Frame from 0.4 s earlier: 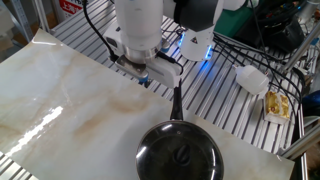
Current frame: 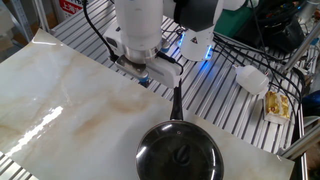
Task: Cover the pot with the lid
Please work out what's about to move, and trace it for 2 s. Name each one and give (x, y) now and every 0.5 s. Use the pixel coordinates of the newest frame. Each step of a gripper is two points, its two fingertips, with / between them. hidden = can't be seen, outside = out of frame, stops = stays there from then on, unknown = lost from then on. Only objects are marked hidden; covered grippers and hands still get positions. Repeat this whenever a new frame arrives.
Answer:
gripper: (139, 83)/(151, 89) (152, 93)/(152, 93) (155, 96)/(155, 96) (148, 92)/(148, 92) (148, 94)/(148, 94)

